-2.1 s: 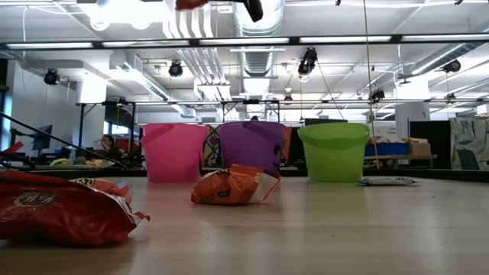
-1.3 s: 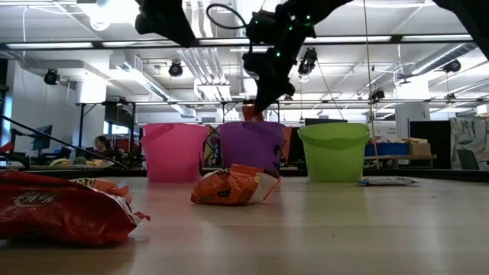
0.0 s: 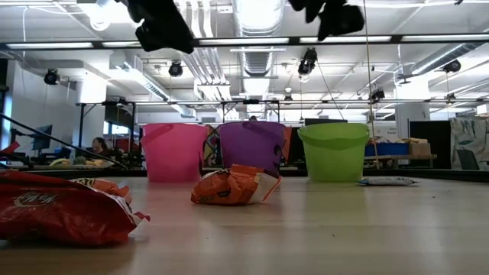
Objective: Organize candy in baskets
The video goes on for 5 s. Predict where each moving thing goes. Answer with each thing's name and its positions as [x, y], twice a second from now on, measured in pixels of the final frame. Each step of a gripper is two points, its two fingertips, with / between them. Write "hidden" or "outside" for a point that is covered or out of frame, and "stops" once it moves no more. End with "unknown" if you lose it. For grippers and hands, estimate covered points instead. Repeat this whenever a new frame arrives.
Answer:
red candy packet: hidden hidden hidden hidden hidden hidden [428, 63] [348, 51] [287, 46] [300, 65] [314, 85]
robot's left gripper: [190, 51]/[189, 42] [204, 38]/[205, 26] outside outside outside outside outside [183, 4]/outside [174, 18]/[178, 6] [168, 39]/[172, 31] [166, 48]/[170, 42]
robot's right gripper: [310, 25]/[320, 41] [386, 29]/[396, 42] [487, 59]/outside outside outside outside [396, 66]/[397, 67] [302, 30]/[303, 31] [287, 49]/[287, 49] [318, 81]/[318, 82] [347, 97]/[348, 97]

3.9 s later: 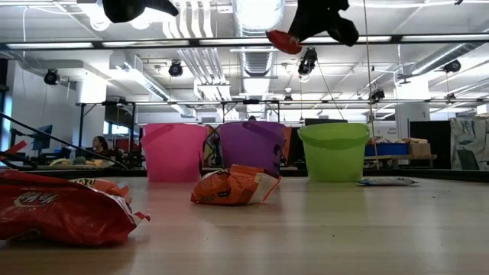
red candy packet: [284, 42] [298, 61] [311, 81] [325, 100] hidden hidden hidden hidden hidden hidden hidden
robot's left gripper: [177, 12]/outside [169, 35]/[173, 27] [167, 49]/[171, 44] [166, 45]/[170, 39] [171, 58]/[175, 53] [173, 64]/[177, 59] [153, 55]/[154, 44] [119, 65]/[121, 50] [90, 112]/[102, 100] [104, 167]/[128, 156] [111, 184]/[130, 179]
robot's right gripper: [288, 45]/[288, 45] [302, 72]/[302, 73] [349, 97]/[349, 97] [325, 91]/[325, 91] [328, 107]/[329, 107] [320, 107]/[325, 107] [309, 90]/[315, 91] [300, 80]/[308, 85] [299, 78]/[307, 84] [302, 77]/[309, 82] [302, 76]/[309, 82]

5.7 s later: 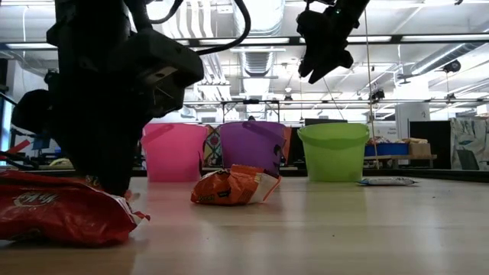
orange Reese's packet: [96, 194] [100, 75] hidden hidden hidden [229, 1] [250, 42] [265, 97] [256, 118] hidden hidden
robot's left gripper: [110, 204]/[117, 203] [127, 98]/[128, 98] outside outside outside outside outside [198, 16]/[204, 9] [196, 20]/[201, 11] [198, 38]/[203, 29] [133, 69]/[129, 53]
robot's right gripper: [303, 77]/[310, 83] [291, 61]/[296, 72] outside/[256, 13] outside outside outside [246, 30]/[246, 30] [268, 101]/[268, 101] [260, 98]/[266, 102] [267, 67]/[274, 75] [274, 45]/[280, 55]

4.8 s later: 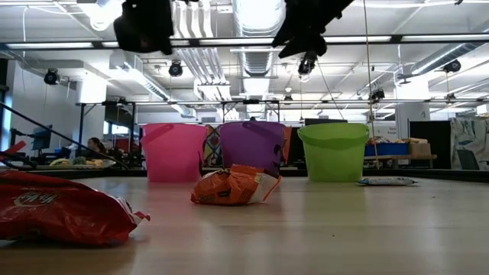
red KitKat packet: [63, 210] [63, 210] [63, 210] [60, 207] [63, 109] hidden hidden hidden hidden hidden [322, 113]
robot's left gripper: [169, 49]/[171, 36] [61, 117]/[30, 97] [13, 191]/outside [4, 218]/outside [19, 131]/[18, 130] outside outside outside outside outside [213, 14]/[222, 11]
robot's right gripper: [273, 47]/[279, 57] [277, 50]/[283, 59] [277, 49]/[283, 58] [279, 51]/[284, 60] [282, 39]/[287, 49] outside outside outside outside [314, 84]/[315, 84] [315, 103]/[318, 103]

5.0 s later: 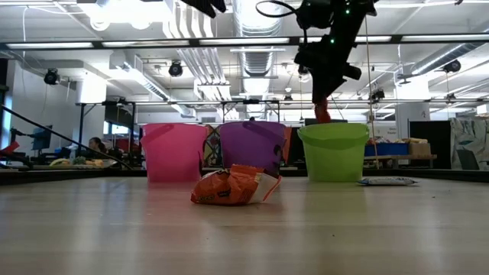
silver and blue candy bar: [387, 182] [387, 182] [387, 182] [387, 182] [387, 182] [387, 182] [400, 183] [431, 187] [444, 188] [424, 165] [390, 126]
robot's left gripper: [213, 14]/[222, 11] [223, 8]/[229, 0] outside [200, 2]/outside [198, 4]/outside [197, 6]/outside [197, 6]/outside [197, 6]/outside [197, 7]/outside [201, 12]/[208, 1] [210, 15]/[217, 3]
robot's right gripper: [315, 103]/[318, 103] [310, 97]/[320, 99] [308, 54]/[317, 66] [376, 58]/[384, 73] [414, 128]/[414, 136] [406, 165]/[402, 164] [405, 186]/[403, 183] [419, 163]/[416, 171] [424, 160]/[436, 167] [420, 189]/[438, 191] [418, 189]/[420, 189]

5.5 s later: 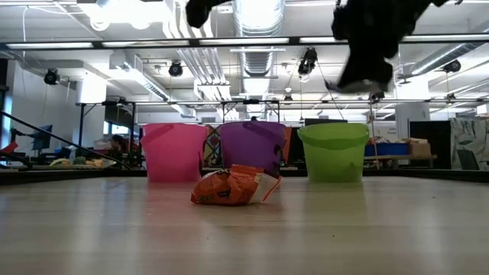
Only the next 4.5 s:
silver and blue candy bar: [357, 87] [312, 55] [287, 8] [285, 8] [284, 11] [284, 11] [285, 13] [283, 14] [240, 46] [170, 96]
robot's left gripper: outside [258, 21]/[265, 7] [259, 11]/outside [260, 2]/outside outside [268, 7]/outside [272, 8]/outside [274, 2]/[274, 2] [261, 9]/[261, 9] [176, 78]/[176, 78]
robot's right gripper: [341, 93]/[341, 94] [303, 63]/[303, 63] [278, 0]/[278, 1] [277, 3]/[278, 4] [278, 8]/[278, 9] [278, 8]/[278, 9] [278, 8]/[278, 9] [278, 8]/[279, 11] [279, 6]/[282, 14] [281, 6]/[283, 14]

